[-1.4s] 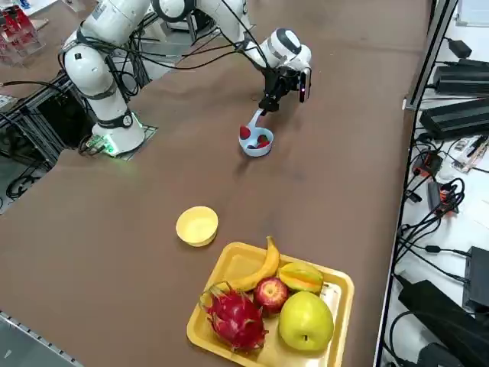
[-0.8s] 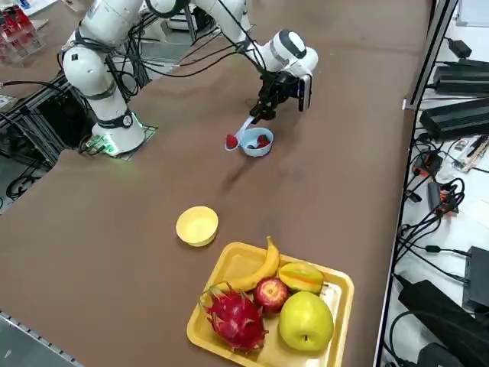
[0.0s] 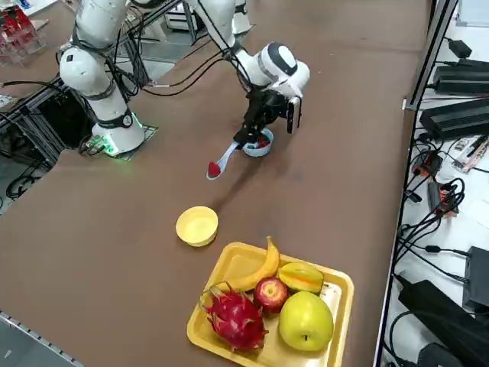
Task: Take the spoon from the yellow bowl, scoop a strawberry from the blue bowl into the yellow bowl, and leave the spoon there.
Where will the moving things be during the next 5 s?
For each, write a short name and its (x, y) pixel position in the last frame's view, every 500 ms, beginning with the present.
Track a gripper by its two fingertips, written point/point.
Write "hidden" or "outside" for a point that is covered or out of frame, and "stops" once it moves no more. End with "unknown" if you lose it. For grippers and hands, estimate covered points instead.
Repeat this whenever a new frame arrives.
light blue spoon: (220, 163) (214, 175) (208, 187) (203, 197) (202, 198) (203, 200) (204, 201) stops
red strawberry: (214, 169) (208, 181) (201, 194) (196, 204) (195, 207) (196, 209) (196, 210) (196, 213) (191, 223) (186, 232) (186, 232)
gripper: (236, 143)/(237, 145) (227, 164)/(227, 167) (221, 173)/(221, 175) (223, 179)/(222, 181) (221, 182)/(220, 183) (221, 182)/(220, 183) (222, 188)/(221, 188) (225, 191)/(224, 191) (224, 195)/(222, 194) (222, 192)/(220, 191) (219, 188)/(219, 188)

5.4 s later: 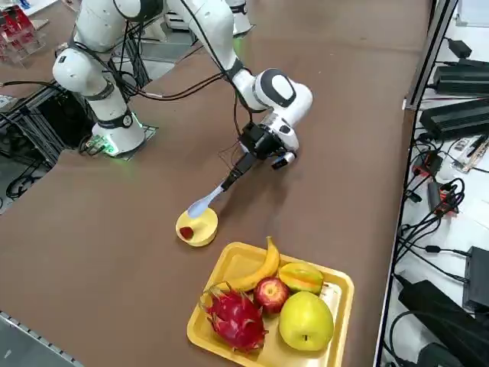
light blue spoon: (202, 203) (209, 209) (212, 214) (211, 218) (210, 221) stops
gripper: (223, 188)/(222, 189) (228, 191)/(228, 192) (228, 196)/(229, 197) (226, 198)/(226, 200) (224, 201)/(225, 203) (221, 202)/(222, 204) (220, 198)/(224, 206) (225, 190)/(230, 203) (234, 180)/(238, 192) (241, 167)/(245, 176) (247, 151)/(254, 156)

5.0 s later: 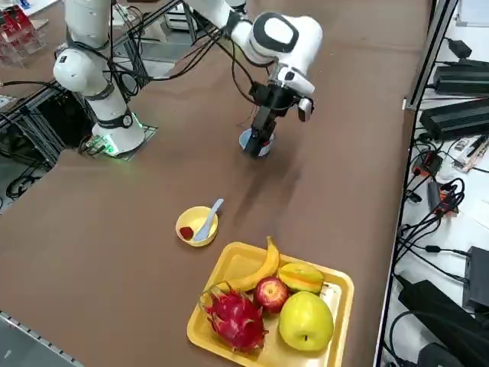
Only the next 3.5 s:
gripper: (247, 151)/(254, 156) (248, 132)/(257, 130) (243, 116)/(257, 106) (237, 95)/(254, 81) (232, 61)/(248, 48) (225, 36)/(241, 21) (213, 38)/(230, 21) (215, 38)/(233, 21)

